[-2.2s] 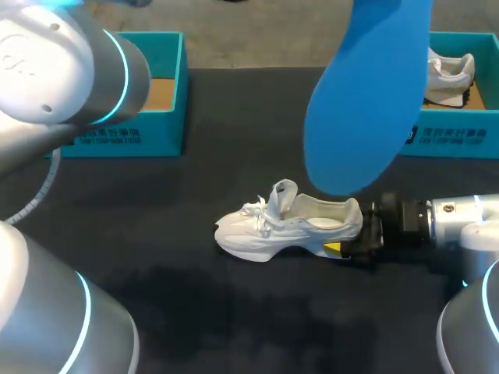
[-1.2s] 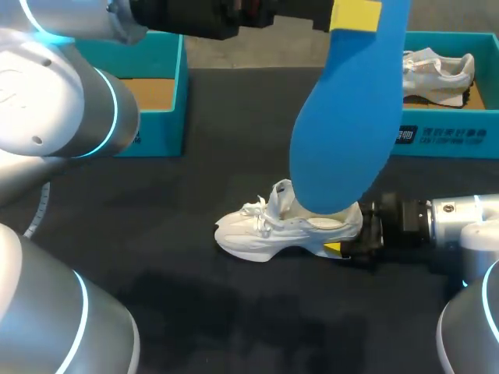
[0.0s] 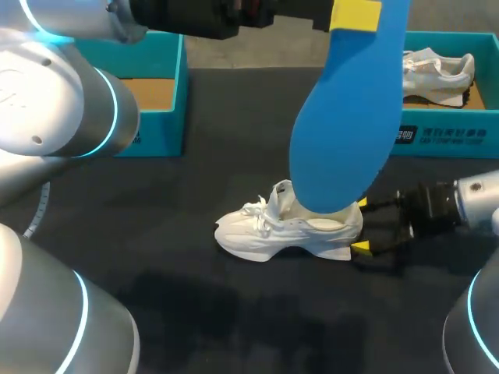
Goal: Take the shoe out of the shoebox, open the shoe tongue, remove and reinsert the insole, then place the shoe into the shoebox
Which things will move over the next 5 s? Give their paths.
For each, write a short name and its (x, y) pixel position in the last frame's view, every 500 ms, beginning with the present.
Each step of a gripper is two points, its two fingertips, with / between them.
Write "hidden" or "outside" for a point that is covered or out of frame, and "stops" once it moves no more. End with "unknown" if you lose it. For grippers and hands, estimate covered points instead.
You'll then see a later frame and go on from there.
robot's right gripper: (352, 246)/(352, 213) (360, 231)/(362, 197) (359, 228)/(362, 192) (353, 225)/(356, 189) (346, 224)/(350, 188) (341, 223)/(346, 189) (331, 217)/(333, 182) (317, 210)/(319, 176) (316, 219)/(317, 186) (314, 223)/(316, 195) (316, 218)/(317, 214)

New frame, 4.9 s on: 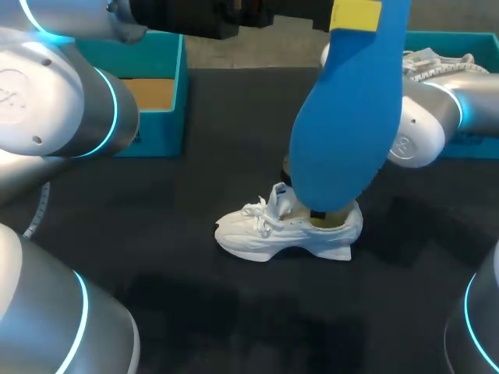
white sneaker: (290, 227) (290, 227) (289, 217) (283, 212) (281, 215) (279, 215) (277, 224) (277, 231) stops
robot's right gripper: (316, 219)/(317, 210) (316, 217)/(317, 216) (321, 213)/(321, 212) (313, 218)/(315, 217) (309, 230)/(310, 230) (300, 234)/(301, 234) (296, 248)/(297, 248) (293, 253)/(301, 253) (275, 242)/(313, 241) (280, 229)/(321, 225) (290, 214)/(330, 210)

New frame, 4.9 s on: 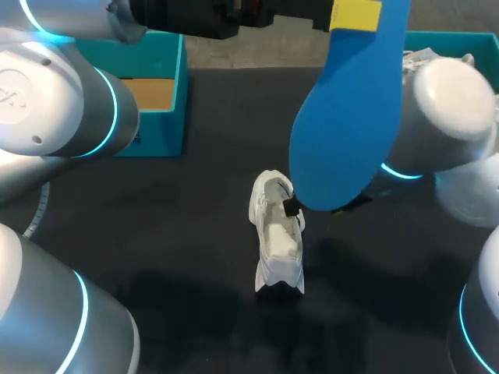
black and blue insole: (352, 97) (352, 97) (352, 97) (352, 97) (352, 97) (352, 97) (352, 97) (350, 91) (335, 70) (306, 47) (287, 39)
robot's left gripper: (378, 14)/(379, 14) (378, 14)/(379, 14) (378, 14)/(379, 14) (378, 14)/(379, 14) (378, 14)/(379, 14) (378, 14)/(379, 14) (378, 14)/(379, 14) (378, 14)/(379, 14) outside (311, 10)/(311, 13) (290, 8)/(289, 12)
robot's right gripper: (288, 216)/(328, 211) (300, 217)/(337, 214) (306, 214)/(341, 216) (311, 202)/(341, 210) (316, 189)/(342, 201) (317, 182)/(338, 197) (321, 162)/(336, 181) stops

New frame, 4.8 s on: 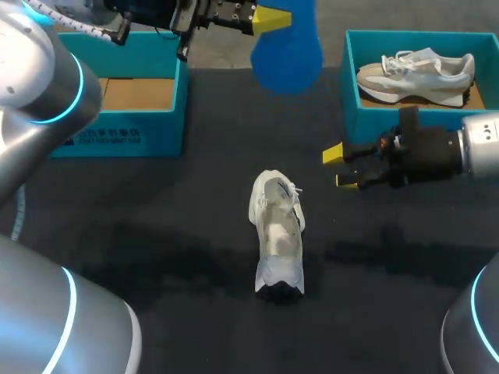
black and blue insole: (287, 39) (286, 38) (260, 48) (244, 70) (241, 95) (238, 123) (235, 148) (238, 160) (246, 160) (250, 160) (250, 160)
robot's left gripper: (291, 12)/(290, 16) (291, 6)/(290, 10) (259, 42)/(258, 46) (247, 64)/(247, 67) (247, 98)/(247, 100) (230, 145)/(230, 147) (231, 156)/(232, 157) (234, 178)/(234, 179) (242, 177)/(242, 178) (247, 176)/(248, 176) (247, 175)/(247, 176)

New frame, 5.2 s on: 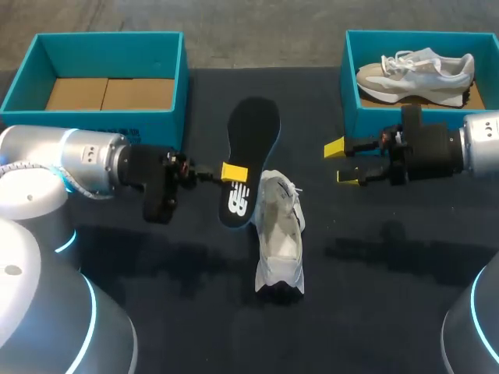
black and blue insole: (250, 160) (250, 161) (250, 161) (250, 161) (250, 161) (250, 161) (249, 160) (249, 161) (258, 170) (266, 180) (272, 185)
robot's left gripper: (246, 175)/(247, 176) (247, 175)/(247, 176) (247, 175)/(247, 176) (247, 175)/(247, 176) (247, 175)/(247, 176) (247, 175)/(247, 176) (247, 176)/(247, 176) (244, 173)/(246, 179) (207, 162)/(213, 179) (183, 122)/(178, 147) (191, 94)/(168, 119)
robot's right gripper: (325, 153)/(337, 175) (300, 119)/(312, 148) (279, 116)/(289, 141) (270, 126)/(277, 142) (262, 131)/(268, 144) (258, 131)/(261, 137) (256, 135)/(257, 137) (256, 136)/(257, 137) (266, 146)/(266, 148) (271, 156)/(272, 158) (278, 163)/(279, 164)

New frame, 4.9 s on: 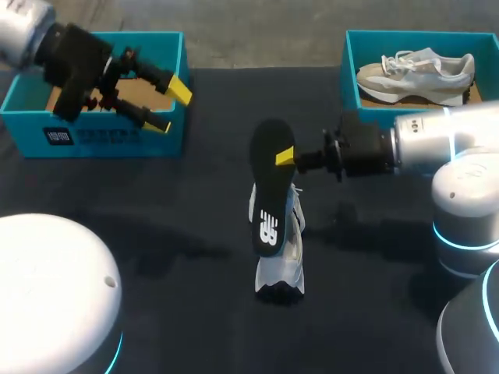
black and blue insole: (271, 185) (275, 188) (277, 194) (274, 200) (271, 203) (271, 203) (269, 206) (266, 210) (264, 226) (264, 242) (263, 252)
robot's left gripper: (188, 99)/(168, 125) (206, 72)/(170, 92) (228, 80)/(183, 92) (257, 86)/(208, 91) (271, 95)/(221, 94) (263, 102)/(215, 108) (230, 115)/(189, 129) (205, 141)/(182, 161) (191, 157)/(191, 180) (194, 174)/(190, 203) (187, 183)/(180, 214)
robot's right gripper: (276, 162)/(277, 163) (281, 165)/(281, 167) (282, 171)/(282, 172) (280, 177)/(280, 178) (275, 178)/(276, 179) (275, 178)/(276, 179) (275, 177)/(276, 178) (271, 181)/(271, 183) (267, 197)/(268, 198) (269, 212)/(269, 214) (268, 223)/(269, 224)

